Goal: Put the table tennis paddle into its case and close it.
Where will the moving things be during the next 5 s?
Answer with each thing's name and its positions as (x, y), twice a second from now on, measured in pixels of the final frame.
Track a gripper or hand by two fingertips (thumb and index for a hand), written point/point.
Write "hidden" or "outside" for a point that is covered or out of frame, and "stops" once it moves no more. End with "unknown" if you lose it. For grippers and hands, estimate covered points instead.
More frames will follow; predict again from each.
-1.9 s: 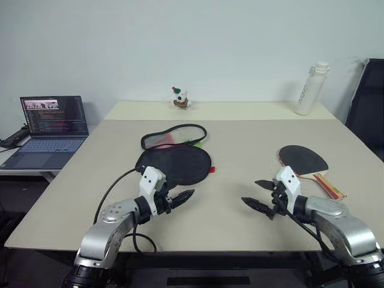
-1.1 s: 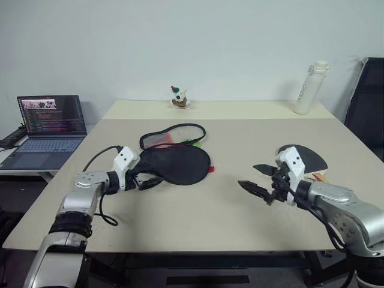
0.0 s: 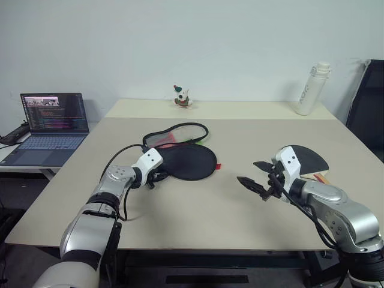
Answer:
black and red paddle case: (179, 154) (191, 151) (216, 159) (222, 160) (220, 160) (217, 159) (213, 158) (220, 171) (221, 176) (226, 178) (228, 180)
table tennis paddle: (308, 167) (313, 168) (309, 167) (308, 166) (305, 165) (304, 165) (303, 164) (301, 164) stops
green ring zipper pull: (195, 145) (196, 144) (211, 145) (215, 145) (213, 144) (211, 144) (210, 143) (210, 148) (211, 151) stops
left gripper: (169, 174)/(164, 170) (190, 176)/(186, 173) (223, 186)/(217, 181) (198, 185)/(191, 175) (189, 184)/(181, 173) (187, 184)/(180, 173) (185, 183)/(178, 172) (186, 185)/(180, 174) (188, 188)/(183, 175) (193, 189)/(187, 175) (197, 187)/(193, 173)
right gripper: (236, 177)/(253, 163) (246, 176)/(263, 163) (251, 180)/(268, 167) (243, 185)/(259, 173) (250, 177)/(266, 166) (238, 175)/(252, 165) (220, 171)/(230, 165) (234, 181)/(239, 177) (242, 176)/(245, 173) (262, 172)/(265, 169) (269, 181)/(274, 178)

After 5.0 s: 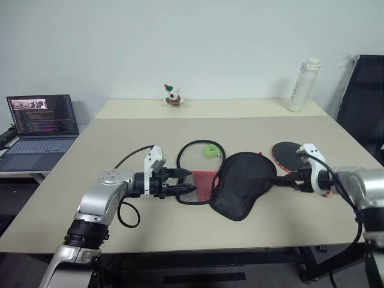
black and red paddle case: (228, 180) (228, 179) (229, 177) (228, 172) (225, 168) (231, 168) (231, 170) (229, 171) (227, 171) (224, 171) (223, 171)
table tennis paddle: (299, 163) (299, 163) (299, 163) (299, 163) (299, 163) (299, 163) (299, 163) (298, 162) (295, 160) (293, 158) (278, 142)
green ring zipper pull: (211, 151) (211, 151) (211, 151) (211, 151) (211, 151) (211, 151) (211, 151) (209, 151) (206, 152) (203, 152) (203, 152)
left gripper: (197, 187)/(193, 173) (197, 188)/(193, 172) (196, 187)/(192, 172) (196, 187)/(192, 172) (196, 189)/(192, 173) (198, 188)/(194, 172) (202, 188)/(197, 173) (205, 185)/(201, 169) (207, 180)/(202, 164) (208, 175)/(203, 159) (200, 175)/(193, 162)
right gripper: (269, 181)/(274, 178) (249, 194)/(252, 192) (248, 190)/(251, 188) (249, 182)/(251, 179) (251, 174)/(253, 171) (260, 172)/(263, 169) (277, 167)/(280, 164) (290, 164)/(295, 161) (292, 167)/(300, 164) (294, 171)/(304, 167) (279, 160)/(289, 158)

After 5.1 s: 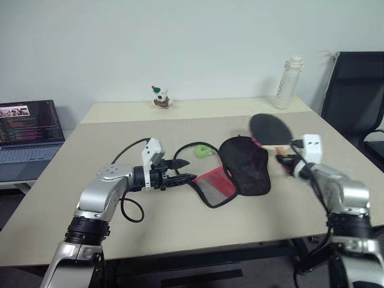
black and red paddle case: (223, 171) (227, 171) (227, 171) (227, 171) (228, 171) (232, 170) (246, 167) (256, 166) (256, 166) (249, 165) (235, 165)
table tennis paddle: (274, 138) (250, 158) (249, 159) (250, 160) (251, 161) (254, 162) (257, 162) (256, 162) (256, 162) (248, 161) (235, 162)
green ring zipper pull: (203, 152) (208, 151) (208, 151) (208, 151) (208, 151) (212, 151) (216, 150) hidden (215, 150) (207, 151) (196, 152)
left gripper: (197, 176)/(190, 163) (198, 176)/(191, 163) (199, 176)/(191, 163) (192, 180)/(187, 171) (184, 184)/(182, 181) (202, 179)/(200, 176) (238, 158)/(236, 156) (251, 143)/(249, 141) (212, 152)/(211, 149) (200, 156)/(198, 153) (195, 164)/(193, 161)
right gripper: (275, 157)/(285, 155) (251, 175)/(262, 172) (253, 176)/(263, 172) (245, 175)/(259, 168) (237, 174)/(253, 162) (241, 179)/(257, 166) (260, 173)/(277, 162) (274, 166)/(291, 159) (269, 169)/(283, 167) (258, 171)/(268, 168) (243, 173)/(246, 171)

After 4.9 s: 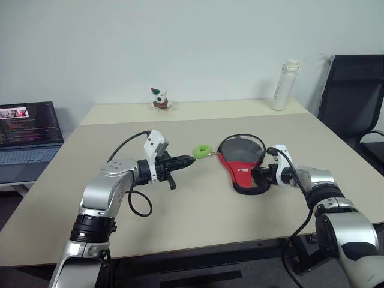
black and red paddle case: (244, 164) (202, 172) (206, 191) (212, 202) stops
table tennis paddle: (243, 160) (202, 167) (205, 185) (212, 194) stops
green ring zipper pull: (202, 151) (170, 155) (165, 163) (168, 168) (169, 169) (169, 169) (169, 169) (169, 169) (171, 169) (173, 166) (175, 158)
left gripper: (196, 160)/(194, 157) (193, 179)/(191, 177) (190, 194)/(189, 191) (189, 194)/(188, 191) (188, 194)/(187, 191) (187, 193)/(186, 191) (176, 177)/(171, 172) (175, 169)/(161, 160) (178, 172)/(166, 164) (180, 172)/(173, 167) (180, 163)/(177, 160)
right gripper: (251, 172)/(254, 170) (208, 179)/(210, 177) (217, 197)/(219, 194) (220, 208)/(223, 206) (222, 211)/(225, 208) (228, 213)/(244, 206) (207, 189)/(223, 179) (197, 186)/(213, 174) (197, 184)/(214, 172) (194, 190)/(210, 178) (192, 197)/(207, 184)

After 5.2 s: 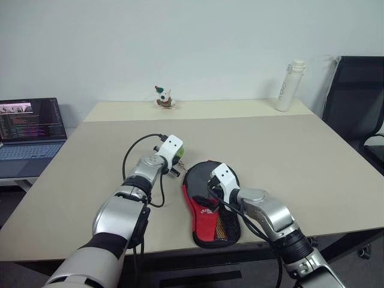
black and red paddle case: (212, 203) (212, 204) (215, 205) (217, 206) (213, 206) (213, 206) (219, 205) stops
table tennis paddle: (211, 196) (212, 197) (215, 198) (218, 199) (214, 199) (214, 199) (220, 198) stops
green ring zipper pull: (176, 154) hidden (209, 145) (239, 154) hidden (227, 163) (233, 163) (233, 162) (233, 162) (236, 160) (239, 158)
left gripper: (181, 158)/(178, 155) (191, 155)/(188, 152) (211, 152)/(209, 149) (237, 157)/(235, 154) (228, 160)/(225, 152) (197, 175)/(205, 158) (205, 193)/(198, 179) (218, 187)/(212, 173) (218, 193)/(210, 178) (219, 193)/(212, 178) (221, 193)/(214, 178)
right gripper: (193, 197)/(208, 184) (193, 217)/(207, 200) (192, 223)/(208, 207) (192, 223)/(208, 208) (187, 222)/(202, 206) (196, 211)/(211, 194) (230, 177)/(246, 169) (226, 168)/(241, 157) (220, 163)/(232, 154) (227, 162)/(235, 155) (234, 162)/(238, 156)
human hand: outside outside (2, 105)/(11, 106) (13, 125)/(29, 127) outside outside outside outside outside outside outside

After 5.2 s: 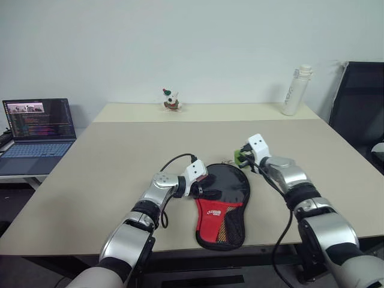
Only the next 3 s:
green ring zipper pull: (241, 158) (268, 192) (267, 248) (258, 275) (255, 277) (245, 260) (255, 270)
right gripper: (237, 161)/(239, 157) (263, 195)/(267, 191) (264, 258)/(268, 251) (260, 282)/(265, 274) (259, 283)/(263, 276) (251, 282)/(251, 253) (251, 225)/(257, 204)

